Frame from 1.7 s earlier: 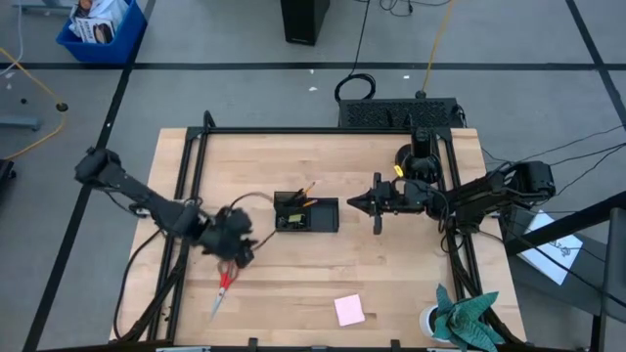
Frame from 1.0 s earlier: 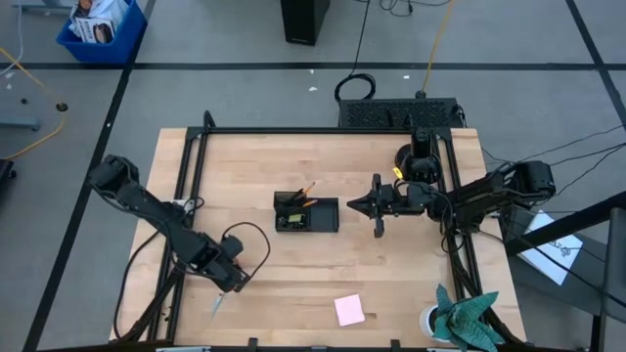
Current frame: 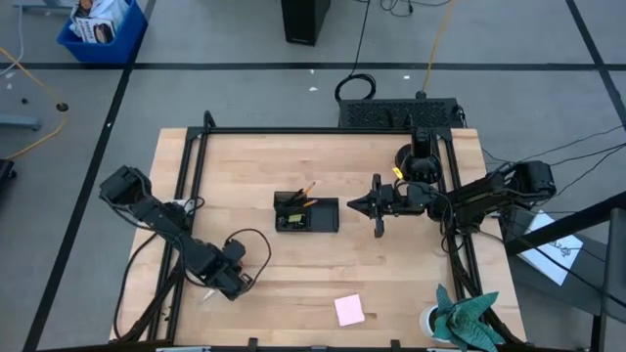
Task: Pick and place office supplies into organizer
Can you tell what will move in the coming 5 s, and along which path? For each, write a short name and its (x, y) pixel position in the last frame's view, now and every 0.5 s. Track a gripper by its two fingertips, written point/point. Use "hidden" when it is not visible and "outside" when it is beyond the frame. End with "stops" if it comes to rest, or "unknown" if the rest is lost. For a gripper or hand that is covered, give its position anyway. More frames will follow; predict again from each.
red-handled scissors: (226, 277) (256, 253) (277, 233) (284, 217) (291, 201) (294, 195) (294, 195) (293, 198) stops
robot's left gripper: (236, 266)/(238, 269) (266, 242)/(266, 243) (295, 220)/(295, 221) (308, 184)/(309, 185) (310, 185)/(310, 186) (298, 187)/(299, 188) (302, 187)/(303, 187) (299, 191)/(300, 192) (298, 194)/(300, 195) (299, 195)/(304, 202) (297, 194)/(302, 201)

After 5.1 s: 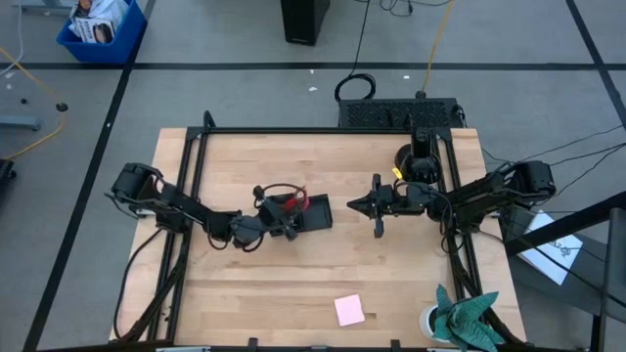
robot's left gripper: (296, 194)/(301, 200) (275, 192)/(276, 193) (275, 238)/(275, 238) (282, 248)/(282, 248) (279, 233)/(279, 234) (285, 244)/(285, 244) (288, 272)/(288, 272) (283, 280)/(283, 280) (259, 247)/(259, 247) (243, 212)/(243, 212) (222, 194)/(222, 194)
robot's right gripper: (347, 204)/(347, 204) (347, 204)/(347, 204) (347, 206)/(347, 206) (348, 200)/(348, 200) (348, 201)/(348, 201) (348, 201)/(348, 201) (347, 208)/(347, 208) (347, 209)/(347, 209) (361, 199)/(361, 199) (370, 199)/(370, 199) (370, 203)/(370, 203)

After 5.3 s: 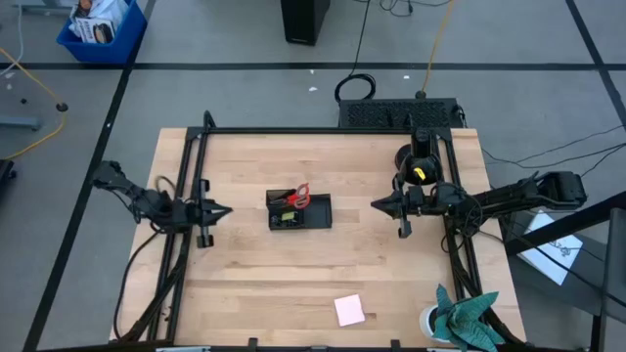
robot's left gripper: (231, 210)/(231, 210) (247, 224)/(247, 224) (252, 226)/(252, 227) (260, 237)/(260, 237) (289, 278)/(289, 278) (301, 303)/(301, 303) (305, 303)/(305, 304) (305, 303)/(304, 304) (305, 303)/(304, 304) (304, 302)/(303, 303) (307, 295)/(307, 296)
robot's right gripper: (371, 203)/(371, 203) (367, 218)/(367, 218) (357, 227)/(356, 222) (358, 255)/(355, 244) (360, 294)/(357, 279) (358, 323)/(354, 308) (357, 309)/(354, 295) (348, 313)/(344, 298) (339, 314)/(336, 299) (329, 327)/(324, 313) (347, 340)/(343, 325)

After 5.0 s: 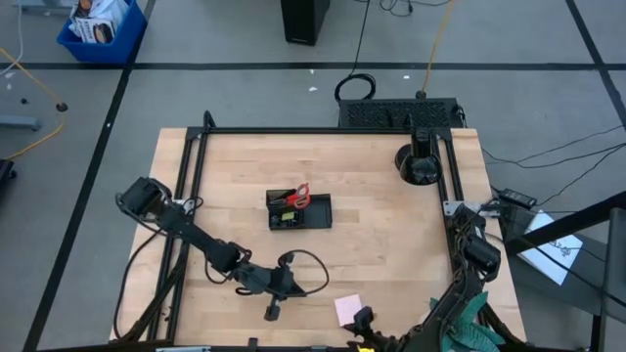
pink sticky note pad: (349, 310) (350, 310) (350, 310) (350, 310) (349, 308) (347, 305) (347, 300) (343, 289) (327, 247) (316, 219) (313, 214)
robot's left gripper: (307, 295)/(307, 296) (327, 308)/(327, 309) (339, 298)/(339, 299) (337, 303)/(337, 304) (337, 305)/(337, 306) (337, 304)/(337, 305) (327, 302)/(327, 303) (313, 307)/(313, 307) (295, 319)/(294, 320) (273, 329)/(272, 330) (269, 329)/(269, 330)
robot's right gripper: (347, 340)/(343, 325) (360, 328)/(357, 313) (365, 325)/(363, 311) (360, 317)/(358, 303) (358, 311)/(356, 299) (356, 306)/(356, 305) (355, 302)/(355, 302) (347, 299)/(347, 299) (327, 254)/(327, 254) (313, 222)/(313, 222) (315, 218)/(315, 218)

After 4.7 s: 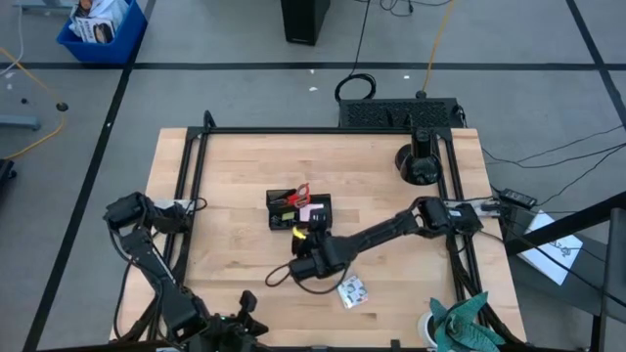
white printed backing paper: (352, 291) (352, 291) (352, 291) (352, 291) (352, 291) (352, 291) (352, 291) (354, 287) (356, 283) (358, 279) (346, 277)
robot's left gripper: (269, 329)/(269, 330) (269, 329)/(269, 330) (270, 329)/(269, 331) (270, 329)/(269, 331) (274, 324)/(273, 326) (285, 324)/(285, 326) stops
robot's right gripper: (311, 218)/(311, 218) (316, 218)/(316, 218) (314, 222)/(314, 221) (314, 229)/(313, 222) (320, 277)/(321, 266) (336, 315)/(338, 304) (346, 309)/(348, 299) (349, 306)/(351, 296) (359, 293)/(360, 289) (363, 289)/(363, 289) (350, 291)/(350, 291)

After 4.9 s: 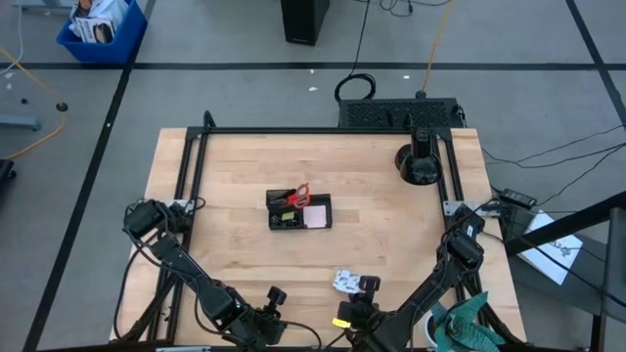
white printed backing paper: (348, 283) (336, 253) (324, 229) (316, 215) stops
robot's left gripper: (287, 326)/(287, 327) (287, 326)/(287, 327) (285, 328)/(284, 330) (281, 326)/(280, 328) (280, 326)/(280, 328) (280, 326)/(280, 328) (280, 326)/(280, 328) (280, 326)/(280, 328) (283, 324)/(283, 326) (291, 312)/(290, 314) (276, 304)/(276, 306)
robot's right gripper: (351, 292)/(351, 292) (346, 267)/(346, 267) (329, 236)/(329, 236) (316, 224)/(316, 224) (316, 214)/(316, 214) (319, 208)/(319, 208) (315, 213)/(315, 213) (313, 223)/(316, 214) (308, 231)/(311, 218) (309, 240)/(309, 237) (329, 253)/(329, 253)

